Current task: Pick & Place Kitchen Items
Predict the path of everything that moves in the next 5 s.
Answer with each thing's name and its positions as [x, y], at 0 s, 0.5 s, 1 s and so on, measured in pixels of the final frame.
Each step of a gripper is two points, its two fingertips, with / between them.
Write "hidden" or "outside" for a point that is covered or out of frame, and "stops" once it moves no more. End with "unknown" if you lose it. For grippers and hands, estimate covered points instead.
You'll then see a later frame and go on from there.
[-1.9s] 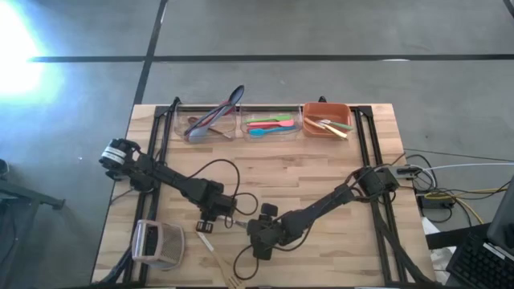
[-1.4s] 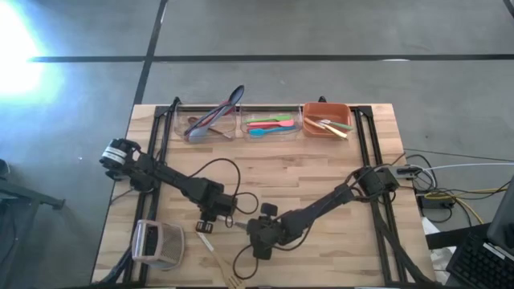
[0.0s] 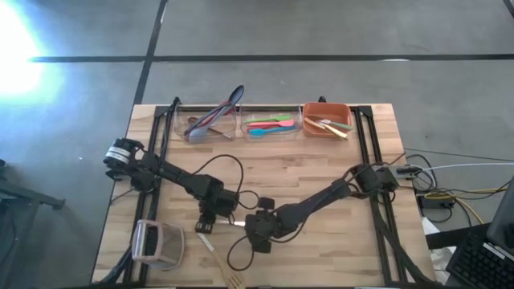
table knife with pink handle: [240, 224] [240, 224] [239, 224] [239, 224] [238, 224] [237, 224] [237, 226] [237, 229] [240, 230] [254, 218] [270, 197]
robot's left gripper: [209, 221]/[208, 225] [209, 222]/[208, 226] [209, 222]/[208, 226] [208, 227]/[207, 229] [209, 226]/[208, 229] [210, 226]/[208, 229] [210, 227]/[210, 228] [210, 227]/[209, 228] [212, 227]/[211, 228] [226, 217]/[225, 218] [252, 198]/[252, 199]
robot's right gripper: [253, 224]/[254, 219] [254, 225]/[254, 225] [253, 227]/[253, 225] [251, 219]/[251, 214] [253, 224]/[253, 224] [254, 225]/[254, 225] [253, 228]/[253, 228] [251, 228]/[251, 224] [279, 218]/[280, 211] [291, 206]/[293, 199] [296, 204]/[299, 198]

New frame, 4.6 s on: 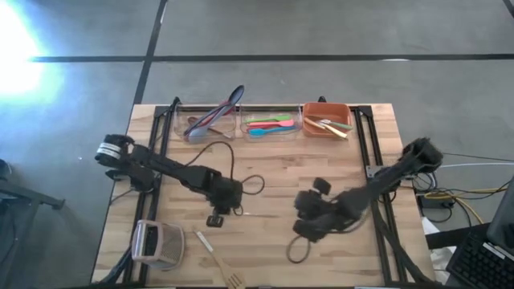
table knife with pink handle: [256, 215] [273, 192] [283, 179] [285, 173] [284, 173] [285, 170] [286, 170] [309, 145] [329, 120] [334, 117] [340, 120]
robot's left gripper: [230, 213]/[229, 214] [255, 195]/[255, 196] [269, 186]/[269, 187] [273, 184]/[272, 185] [274, 184]/[274, 185] [275, 182]/[274, 183] [274, 181]/[273, 186] [261, 175]/[259, 187] [253, 172]/[252, 183] [248, 169]/[248, 180] [247, 167]/[246, 178]
robot's right gripper: [294, 205]/[297, 198] [296, 202]/[298, 196] [292, 189]/[299, 179] [282, 183]/[288, 171] [276, 176]/[280, 165] [276, 172]/[276, 171] [277, 170]/[277, 170] [304, 147]/[304, 147] [324, 122]/[324, 122] [334, 110]/[334, 110] [336, 118]/[336, 118]

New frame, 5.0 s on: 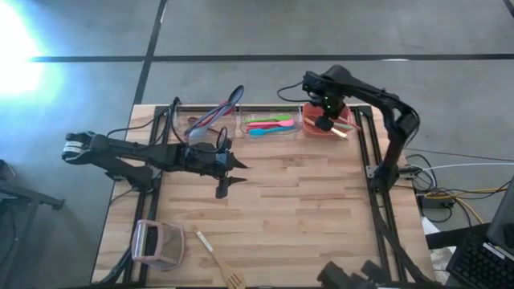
robot's left gripper: [247, 167]/[246, 178] [246, 167]/[245, 178] [245, 164]/[245, 176] [245, 164]/[244, 176] [245, 164]/[244, 176] [244, 164]/[244, 176] [233, 172]/[232, 183] [210, 201]/[204, 211] [207, 220]/[200, 230] [209, 231]/[202, 239] [212, 240]/[204, 248]
robot's right gripper: [336, 118]/[336, 118] [336, 121]/[336, 121] [336, 123]/[336, 123] [334, 127]/[334, 126] [332, 128]/[333, 125] [325, 122]/[328, 116] [321, 129]/[325, 123] [318, 150]/[321, 145] [319, 158]/[322, 152] stops

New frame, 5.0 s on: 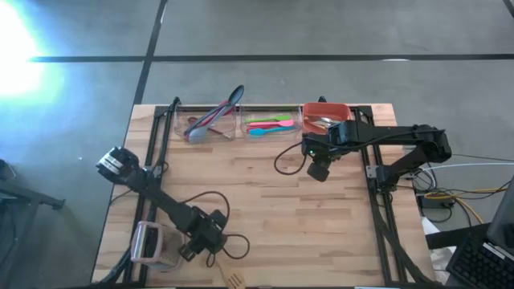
wooden slotted spoon: [220, 261] [220, 261] [221, 260] [224, 257] [226, 255] [227, 252] [228, 227] [228, 176] [231, 134] [227, 109] [218, 110]
robot's left gripper: [212, 240]/[204, 248] [215, 237]/[208, 246] [220, 232]/[213, 241] [217, 236]/[215, 240] [219, 237]/[216, 240] [220, 234]/[217, 238] [220, 219]/[218, 223] [222, 178]/[222, 183] [217, 136]/[218, 140] [212, 118]/[214, 121] [205, 117]/[207, 119]

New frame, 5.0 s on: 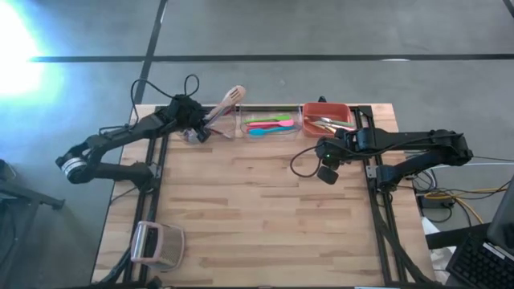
wooden slotted spoon: [218, 110] [217, 113] [218, 115] [218, 117] [217, 119] stops
robot's left gripper: [205, 117]/[207, 119] [202, 119]/[204, 122] [204, 122]/[206, 125] [200, 118]/[204, 123] [212, 120]/[215, 126] [220, 163]/[220, 164] [206, 177]/[206, 177] [205, 182]/[205, 183] [205, 180]/[205, 182] [201, 154]/[202, 156] [199, 146]/[200, 147]
robot's right gripper: [323, 160]/[325, 156] [323, 160]/[324, 156] [322, 160]/[324, 156] [322, 160]/[324, 156] [309, 153]/[310, 150] [289, 169]/[289, 168] [316, 172]/[316, 172] [319, 171]/[319, 171] [319, 172]/[319, 172] [322, 171]/[322, 171] [326, 151]/[326, 151]

